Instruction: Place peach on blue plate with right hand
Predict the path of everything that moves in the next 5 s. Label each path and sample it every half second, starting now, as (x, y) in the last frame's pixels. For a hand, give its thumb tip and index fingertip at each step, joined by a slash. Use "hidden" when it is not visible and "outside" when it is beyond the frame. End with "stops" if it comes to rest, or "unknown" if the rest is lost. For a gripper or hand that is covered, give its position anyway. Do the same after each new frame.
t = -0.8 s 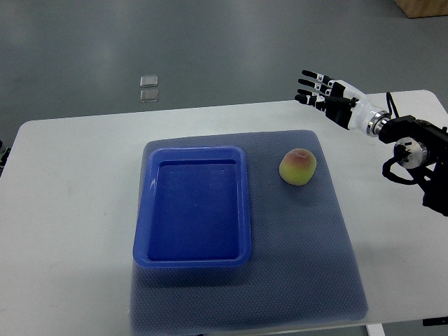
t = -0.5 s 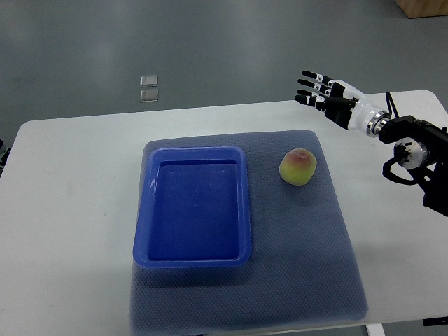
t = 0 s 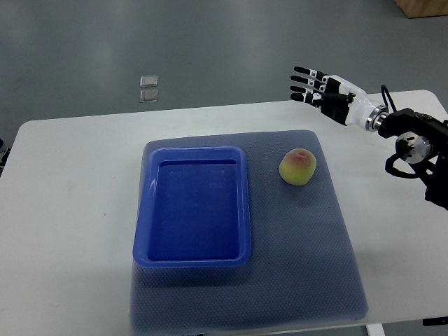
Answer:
yellow-red peach: (298, 167) (298, 167) (298, 167) (298, 167) (298, 167) (298, 167) (297, 166) (296, 166) (295, 165) (243, 154) (191, 195)
black and white robot hand: (293, 97)/(291, 96) (288, 104)/(289, 99) (301, 133)/(297, 112) (313, 155)/(302, 120) (313, 172)/(292, 133) (305, 184)/(280, 145) (301, 185)/(279, 148) (300, 183)/(280, 150) (298, 181)/(279, 153) (248, 172)/(226, 143) (199, 214)/(171, 186)

